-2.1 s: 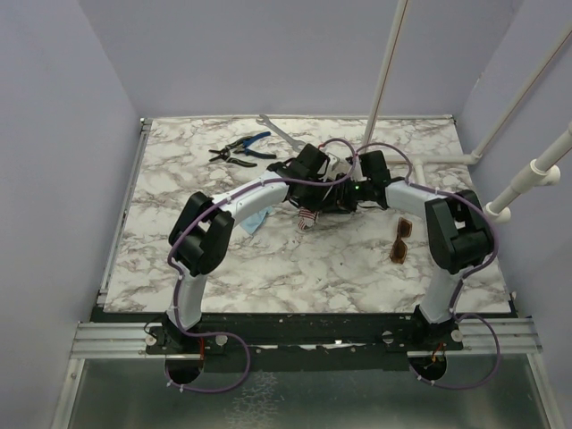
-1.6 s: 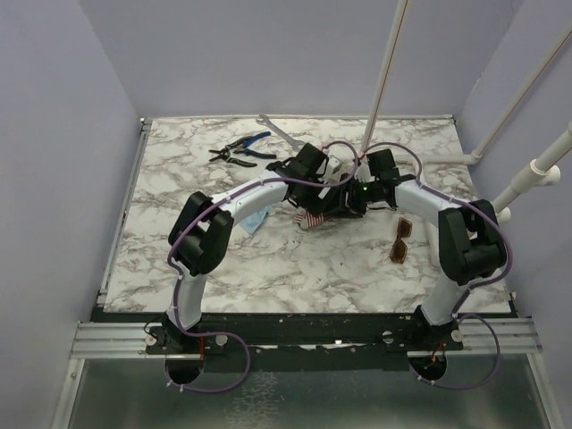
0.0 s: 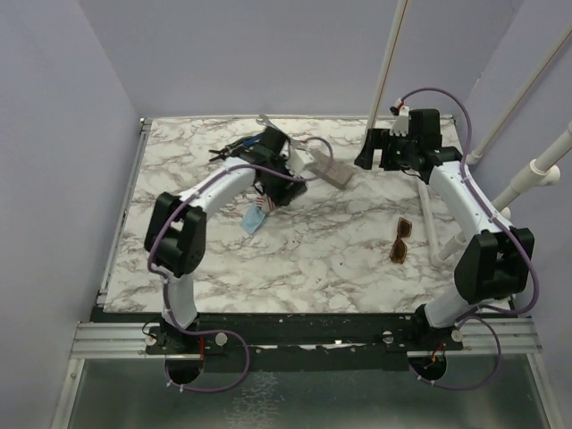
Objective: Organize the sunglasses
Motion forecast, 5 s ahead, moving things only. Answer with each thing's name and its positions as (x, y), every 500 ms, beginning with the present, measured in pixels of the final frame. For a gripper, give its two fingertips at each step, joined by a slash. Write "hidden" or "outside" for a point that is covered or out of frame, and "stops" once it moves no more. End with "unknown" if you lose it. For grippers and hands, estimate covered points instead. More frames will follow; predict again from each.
flag-print glasses case: (273, 194) (197, 193) (189, 203) (182, 213) (180, 215) (180, 215) hidden hidden hidden hidden hidden
grey glasses case with green lining: (328, 169) (328, 169) (328, 169) (328, 169) (324, 166) (304, 145) (300, 162) (302, 170) (302, 169) (299, 168) (297, 169)
robot's left gripper: (278, 190)/(288, 203) (183, 208)/(199, 212) (172, 214)/(188, 216) (162, 194)/(190, 198) (170, 155)/(199, 167) (241, 161)/(260, 185) (287, 154)/(296, 187) (293, 147)/(299, 181) (299, 155)/(303, 178) (295, 152)/(303, 174) (293, 158)/(302, 180)
robot's right gripper: (356, 162)/(381, 163) (323, 152)/(345, 140) (317, 165)/(336, 149) (318, 177)/(335, 162) (322, 177)/(333, 167) (306, 154)/(313, 140) (302, 175)/(302, 156) (308, 185)/(303, 162) (308, 185)/(303, 162) (304, 180)/(306, 149) (304, 179)/(309, 148)

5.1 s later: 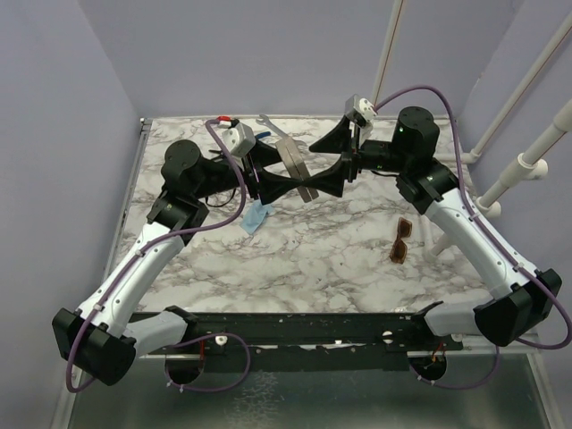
grey glasses case with green lining: (297, 169) (298, 167) (299, 164) (300, 167) (302, 172) (324, 177) (326, 189) (326, 195) stops
robot's left gripper: (292, 158)/(301, 181) (288, 158)/(298, 180) (288, 163)/(298, 185) (290, 168)/(298, 192) (286, 172)/(297, 198) (249, 176)/(275, 199) (209, 187)/(241, 196) (203, 189)/(235, 197) (204, 190)/(235, 198) (224, 213)/(247, 227) (245, 220)/(255, 236)
robot's right gripper: (304, 178)/(310, 147) (308, 169)/(317, 144) (315, 151)/(328, 132) (311, 158)/(315, 145) (310, 158)/(310, 157) (333, 164)/(334, 163) (335, 181)/(335, 180) (325, 178)/(325, 176) (325, 185)/(324, 171) (307, 173)/(318, 142) (312, 178)/(329, 152)

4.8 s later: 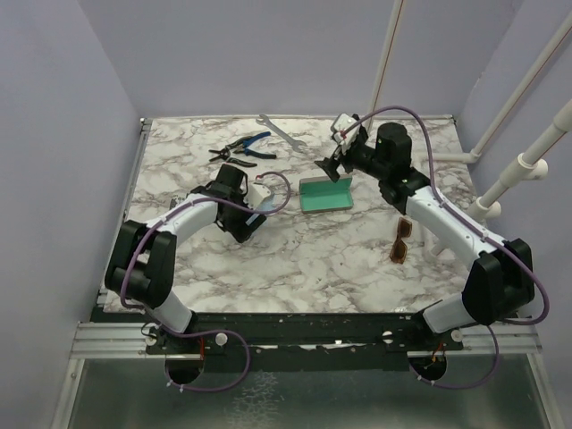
light blue cleaning cloth: (257, 212) hidden hidden hidden (255, 224) (251, 252) (265, 244) hidden (269, 214) (274, 211) (276, 211)
robot's left gripper: (233, 220)/(248, 238) (251, 228)/(256, 237) (253, 225)/(253, 226) (255, 182)/(255, 182) (248, 206)/(248, 206) (250, 216)/(250, 216) (257, 203)/(257, 203) (263, 186)/(263, 186) stops
robot's right gripper: (314, 162)/(332, 134) (313, 179)/(329, 152) (311, 179)/(327, 152) (303, 185)/(313, 160) (293, 199)/(297, 173) (288, 215)/(290, 189) (277, 227)/(278, 206) (275, 226)/(276, 210) (274, 216)/(276, 204) (272, 215)/(273, 205) (271, 213)/(272, 209)

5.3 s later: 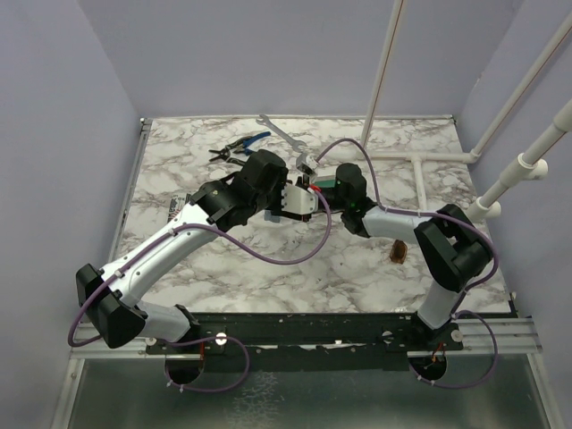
light blue cleaning cloth: (276, 212) (274, 219) (276, 212) hidden hidden (270, 241) hidden (268, 246) stops
robot's left gripper: (266, 184)/(266, 184) (257, 198)/(257, 199) (258, 203)/(258, 203) (258, 210)/(258, 211) (256, 249)/(256, 250) (251, 263)/(251, 264) (243, 254)/(244, 254) (245, 250)/(245, 251) (245, 247)/(245, 247) stops
robot's right gripper: (271, 212)/(271, 212) (279, 205)/(279, 204) (280, 198)/(280, 198) (283, 205)/(283, 205) (284, 252)/(284, 252) (279, 253)/(279, 252) (274, 245)/(274, 245) (278, 245)/(278, 245) stops

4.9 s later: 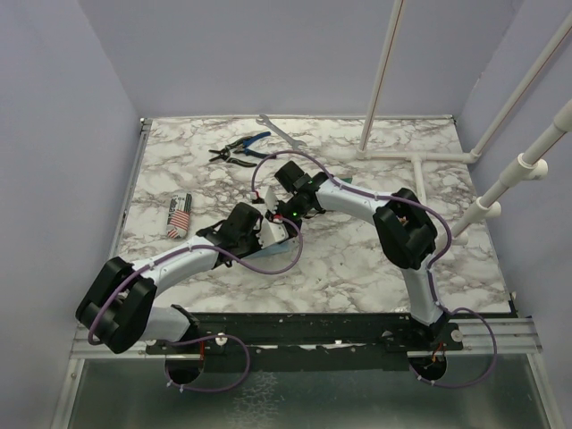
robot's left gripper: (245, 244)/(245, 245) (241, 239)/(246, 252) (230, 221)/(242, 246) (242, 252)/(244, 275) (242, 256)/(243, 273) (245, 254)/(246, 271) (249, 251)/(248, 268) (250, 252)/(250, 263) (251, 257)/(251, 257) stops
robot's right gripper: (279, 241)/(279, 241) (280, 242)/(281, 240) (289, 234)/(295, 223) (287, 264)/(282, 247) (281, 252)/(280, 249) (283, 255)/(283, 255) (283, 256)/(283, 256) (284, 256)/(284, 256) (286, 260)/(285, 254) (285, 259)/(284, 252) (286, 251)/(286, 250)

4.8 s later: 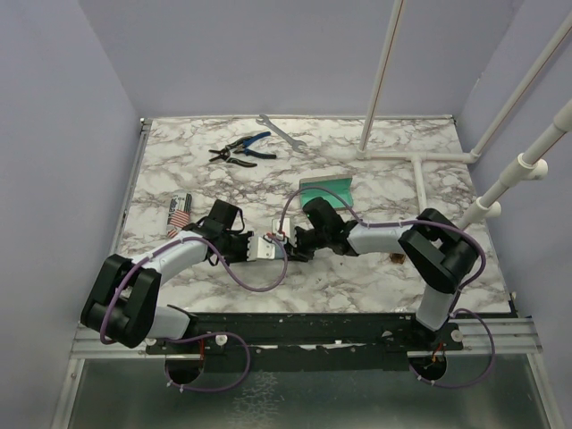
light blue cleaning cloth: (266, 248) (268, 245) (273, 230) (296, 205) (320, 192) (325, 193) (325, 192) (324, 191) (324, 199) stops
robot's left gripper: (251, 257)/(251, 257) (251, 255)/(251, 255) (260, 227)/(260, 227) (280, 202)/(280, 203) (308, 186)/(308, 186) (312, 189)/(312, 189) (310, 186)/(310, 187) (311, 183)/(311, 184) (311, 196)/(311, 197) stops
robot's right gripper: (286, 257)/(286, 251) (287, 249)/(287, 249) (298, 227)/(298, 226) (318, 200)/(318, 200) (344, 185)/(344, 185) (346, 188)/(346, 188) (344, 186)/(345, 185) (344, 187)/(344, 187) (345, 199)/(346, 199) stops

